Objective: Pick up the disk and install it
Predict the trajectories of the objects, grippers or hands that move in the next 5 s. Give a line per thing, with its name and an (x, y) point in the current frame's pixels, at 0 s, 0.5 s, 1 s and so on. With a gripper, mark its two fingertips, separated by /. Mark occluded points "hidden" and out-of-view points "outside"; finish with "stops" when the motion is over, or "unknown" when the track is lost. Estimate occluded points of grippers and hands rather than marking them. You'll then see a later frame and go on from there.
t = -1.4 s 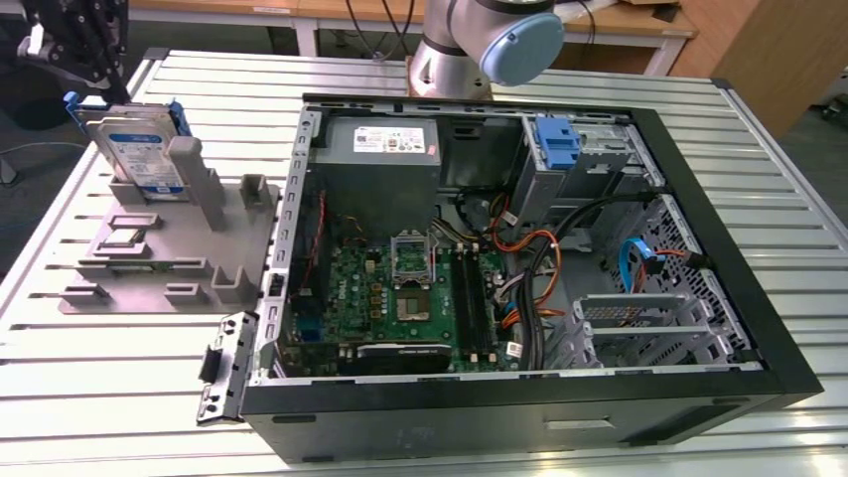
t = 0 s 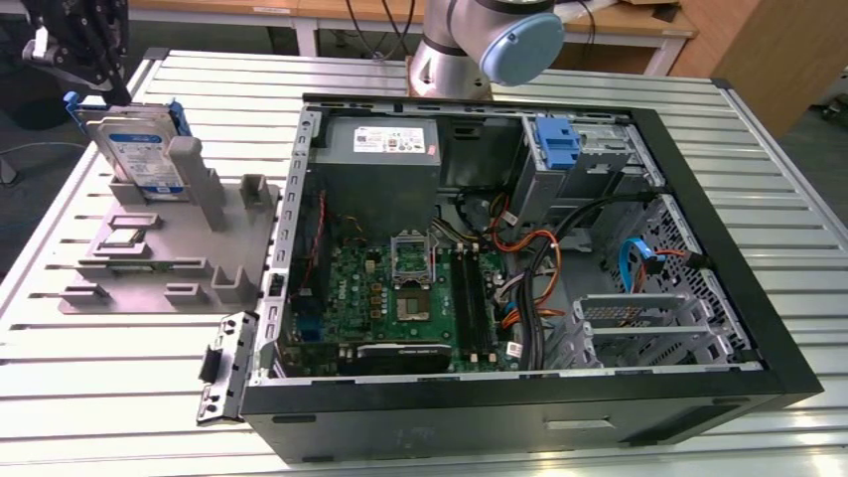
gripper: (120, 104)/(120, 104) (121, 104)/(121, 104) (121, 104)/(121, 104) (121, 104)/(121, 104) (123, 101)/(118, 107) (128, 93)/(113, 113) (130, 87)/(108, 116) (132, 84)/(106, 118) (134, 89)/(108, 122) (137, 95)/(112, 129) (141, 102)/(116, 135)

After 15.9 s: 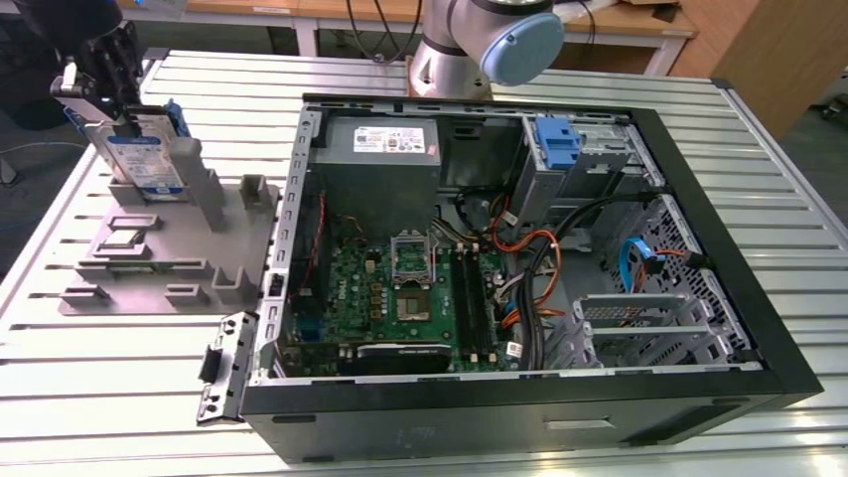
hard disk in blue caddy: (138, 151) (138, 151) (138, 151) (136, 147) (133, 142) (131, 138) (131, 138) (131, 137) (130, 135) (127, 129) (126, 127)
gripper: (138, 122)/(131, 136) (138, 122)/(131, 136) (138, 122)/(130, 136) (135, 117)/(128, 131) (133, 111)/(125, 126) (131, 109)/(123, 123) (131, 109)/(123, 123) (131, 109)/(123, 123) (130, 107)/(122, 121) (126, 99)/(117, 113) (125, 97)/(116, 111)

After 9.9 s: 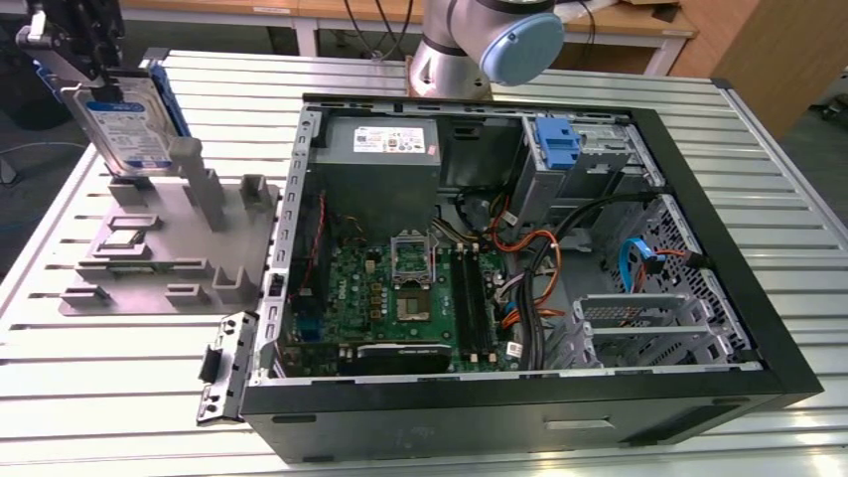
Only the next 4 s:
hard disk in blue caddy: (121, 118) (120, 117) (119, 115) (118, 114) (116, 112) (115, 109) (113, 105) stops
gripper: (119, 87)/(111, 101) (119, 86)/(110, 100) (119, 85)/(110, 100) (118, 84)/(109, 98) (116, 81)/(107, 96) (114, 77)/(105, 92) (112, 73)/(102, 87) stops

